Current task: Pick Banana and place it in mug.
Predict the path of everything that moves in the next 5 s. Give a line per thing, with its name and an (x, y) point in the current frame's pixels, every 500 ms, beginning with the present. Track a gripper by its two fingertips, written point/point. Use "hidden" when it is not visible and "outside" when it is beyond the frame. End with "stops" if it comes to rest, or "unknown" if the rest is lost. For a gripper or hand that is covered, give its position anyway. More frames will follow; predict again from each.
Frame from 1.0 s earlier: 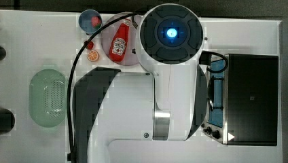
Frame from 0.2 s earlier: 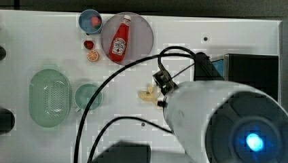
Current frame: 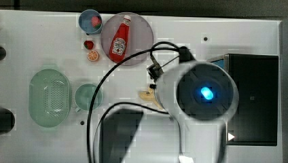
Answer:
yellow peeled toy banana: (151, 96) hidden (151, 96) (151, 96) hidden (152, 97) (156, 96) hidden (89, 97) (83, 98) (89, 95)
gripper: (173, 102)/(156, 77) (156, 112)/(144, 96) (158, 103)/(147, 87) (159, 108)/(149, 94) (152, 101)/(146, 93) (155, 104)/(151, 98) (163, 98)/(157, 89) (144, 104)/(137, 94) (89, 114)/(82, 105) (74, 109)/(69, 101) (87, 106)/(83, 98)

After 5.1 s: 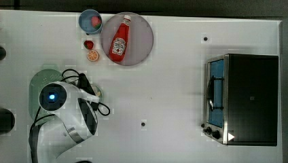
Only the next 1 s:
gripper: (87, 106)/(82, 95) (89, 112)/(80, 94) (91, 104)/(82, 84)

